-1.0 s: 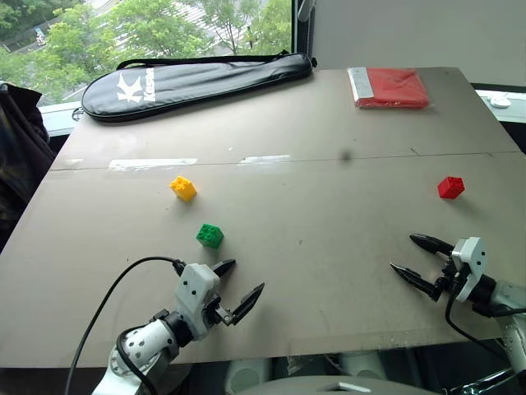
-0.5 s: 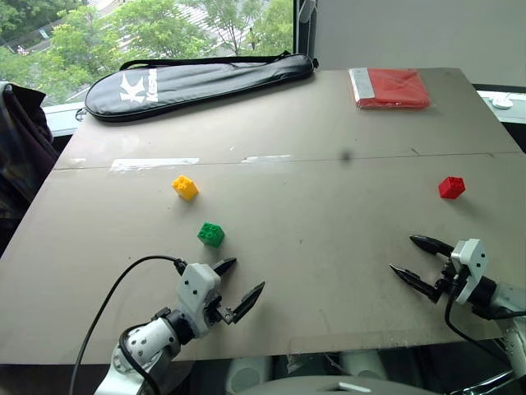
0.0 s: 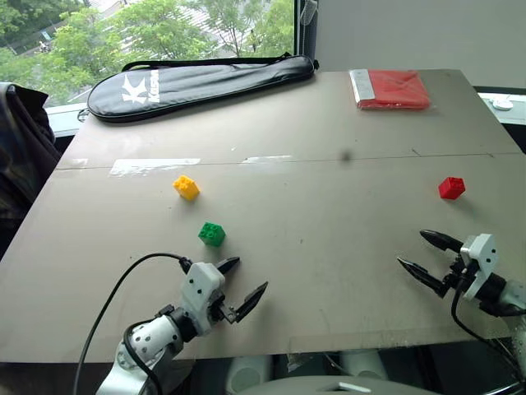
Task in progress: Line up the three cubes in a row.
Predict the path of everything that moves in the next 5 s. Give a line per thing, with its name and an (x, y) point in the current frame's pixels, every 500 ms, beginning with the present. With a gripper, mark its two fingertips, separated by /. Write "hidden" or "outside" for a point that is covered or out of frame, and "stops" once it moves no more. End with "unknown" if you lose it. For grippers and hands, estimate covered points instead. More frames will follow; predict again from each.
red cube: (450, 188) (450, 188) (447, 187) (407, 200) (367, 212) stops
green cube: (210, 235) (210, 235) (210, 235) (210, 235) (210, 235) (210, 235) hidden (210, 235) (212, 233) (249, 228) (305, 221)
left gripper: (240, 258)/(268, 281) (273, 222)/(294, 258) (283, 214)/(302, 252) (285, 216)/(303, 254) (287, 217)/(304, 257) (277, 217)/(296, 255) (246, 203)/(273, 232) (190, 214)/(230, 223) (200, 227)/(229, 231) (241, 225)/(260, 232) (302, 217)/(313, 229)
right gripper: (420, 232)/(397, 258) (475, 190)/(440, 197) (459, 181)/(435, 184) (419, 194)/(395, 197) (379, 207)/(355, 211) (379, 201)/(347, 206) (381, 195)/(346, 206) (367, 216)/(343, 248) (361, 227)/(342, 264) (372, 231)/(352, 267) (393, 233)/(370, 266)

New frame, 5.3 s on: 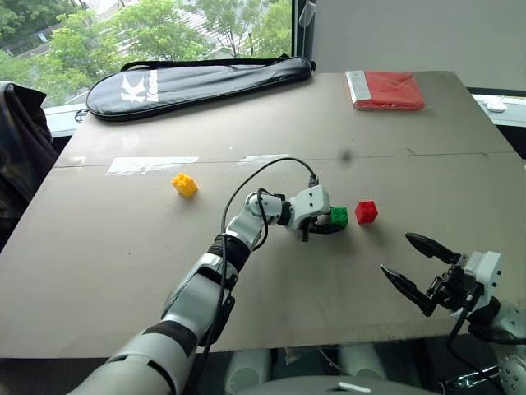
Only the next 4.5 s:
yellow cube: (183, 188) (183, 188) (183, 188) (183, 188) (183, 188) (183, 188) (206, 192) (262, 202) (292, 210) (294, 213)
left gripper: (339, 212)/(344, 228) (333, 207)/(340, 223) (327, 201)/(334, 228) (303, 207)/(308, 238) (251, 199)/(269, 226) (194, 184)/(225, 199) (201, 183)/(230, 194) (265, 195)/(278, 211) (300, 204)/(303, 222) (296, 202)/(299, 226)
right gripper: (405, 234)/(381, 265) (405, 231)/(379, 263) (404, 232)/(379, 264) (400, 232)/(377, 266) (388, 229)/(370, 268) (375, 224)/(359, 264) (373, 224)/(357, 265) (379, 229)/(363, 269) (385, 234)/(366, 275) (386, 237)/(368, 278)

